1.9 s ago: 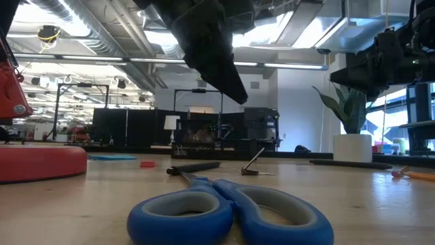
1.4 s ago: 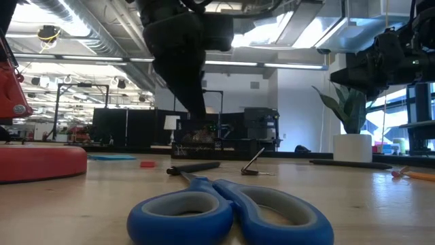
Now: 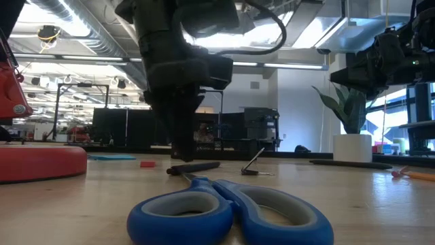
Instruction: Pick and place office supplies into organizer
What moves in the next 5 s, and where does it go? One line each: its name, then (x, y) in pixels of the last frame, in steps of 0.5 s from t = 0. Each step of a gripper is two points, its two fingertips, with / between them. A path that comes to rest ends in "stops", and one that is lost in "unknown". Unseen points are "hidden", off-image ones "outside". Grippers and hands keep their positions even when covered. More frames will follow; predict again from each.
black pen: (194, 167) (190, 167) (187, 168) (190, 168) (191, 167) (191, 167) (191, 167) (195, 164) (203, 136) (210, 97) (198, 101)
robot's left gripper: (186, 158)/(189, 159) (180, 169)/(180, 172) (165, 172)/(162, 174) (161, 173)/(160, 174) (157, 174)/(156, 175) (146, 174)/(145, 176) (150, 174)/(149, 175) (159, 166)/(157, 168) (182, 142)/(180, 145) (197, 94)/(196, 98) (170, 88)/(169, 89)

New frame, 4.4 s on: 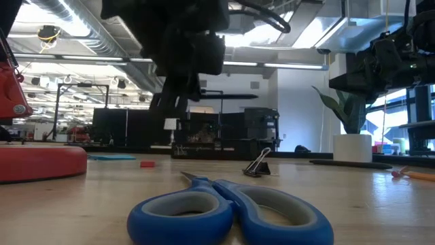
black pen: (212, 97) (200, 100) (189, 104) (186, 110) (186, 117) (188, 120) (192, 122) (197, 128) (199, 137) stops
robot's left gripper: (198, 94)/(197, 99) (173, 90)/(172, 92) (164, 93)/(164, 94) (171, 95)/(170, 96) (172, 103)/(171, 105) (171, 109)/(170, 111) (176, 111)/(174, 112) (182, 109)/(180, 111) (181, 117)/(179, 118) (182, 114)/(178, 117) (183, 107)/(179, 111)

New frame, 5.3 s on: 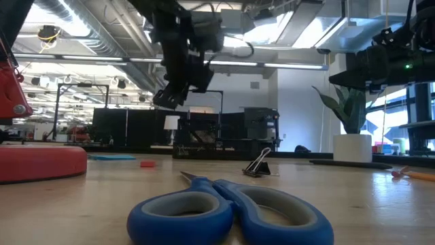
blue sticky note pad: (111, 157) (111, 157) (111, 157) (111, 157) (111, 157) (111, 157) (111, 157) (118, 158) (152, 159) (181, 161) (190, 162)
robot's left gripper: (185, 100)/(182, 104) (187, 98)/(187, 100) (155, 117)/(155, 118) (131, 112)/(132, 114) (109, 135)/(110, 137) (108, 140)/(109, 141) (101, 151)/(102, 153) (104, 159)/(104, 159) (140, 160)/(140, 160) (167, 166)/(167, 166) (172, 164)/(172, 164)

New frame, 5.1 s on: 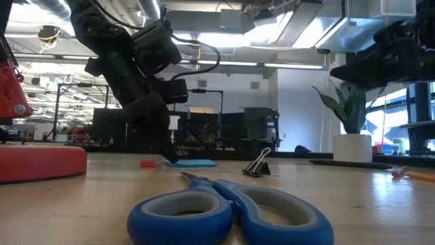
blue sticky note pad: (190, 163) (191, 163) (191, 163) (191, 163) (191, 163) (192, 163) (194, 163) (208, 164) stops
robot's left gripper: (173, 163)/(173, 163) (174, 163)/(174, 163) (175, 162)/(175, 162) (175, 162)/(175, 162) (175, 162)/(175, 162) (176, 161)/(176, 161) (184, 156)/(184, 156) (188, 173)/(188, 173) (189, 173)/(189, 173) stops
robot's right gripper: (334, 72)/(333, 73) (329, 69)/(327, 70) (308, 68)/(305, 68) (266, 86)/(263, 85) (249, 110)/(241, 103) (235, 135)/(227, 123) (222, 144)/(214, 133) (227, 155)/(217, 146) (240, 165)/(229, 156) (237, 168)/(226, 159) (226, 166)/(216, 156)

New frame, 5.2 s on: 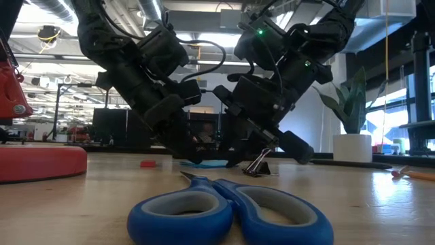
blue sticky note pad: (207, 164) (209, 164) (210, 165) (209, 164) (208, 163) (202, 163) (199, 164) stops
robot's left gripper: (192, 172)/(192, 172) (192, 172)/(192, 172) (192, 172)/(192, 172) (192, 172)/(192, 172) (191, 172)/(191, 172) (190, 173)/(190, 173) (189, 174)/(189, 174) (183, 177)/(183, 177) (183, 177)/(183, 177) (185, 176)/(185, 176) (189, 173)/(189, 173)
robot's right gripper: (226, 165)/(217, 156) (220, 160)/(212, 151) (208, 168)/(200, 157) (215, 172)/(207, 162) (210, 165)/(203, 154) (222, 175)/(214, 165) (226, 173)/(218, 163) (227, 171)/(219, 161) (226, 175)/(217, 165) stops

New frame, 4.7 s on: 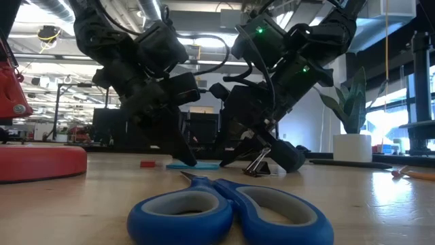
black binder clip: (258, 167) (258, 167) (258, 167) (258, 167) (258, 167) (258, 167) (255, 168) (247, 169) (243, 169) stops
blue sticky note pad: (194, 165) (198, 166) (197, 164) (196, 164) (198, 160) (195, 158) (192, 159) (190, 157) (187, 154) (185, 153) (183, 151)
robot's left gripper: (183, 176)/(183, 176) (199, 167)/(197, 167) (196, 146)/(195, 146) (178, 166)/(177, 167) (179, 173)/(178, 174) (179, 173)/(179, 174) (179, 173)/(180, 174) (177, 175)/(177, 175) stops
robot's right gripper: (226, 176)/(217, 166) (226, 176)/(217, 166) (225, 176)/(217, 165) (225, 175)/(216, 165) (216, 171)/(207, 160) (212, 171)/(204, 160) (210, 171)/(202, 160) (198, 158)/(192, 147) (189, 146)/(186, 135) (187, 156)/(184, 146) (190, 162)/(187, 151)

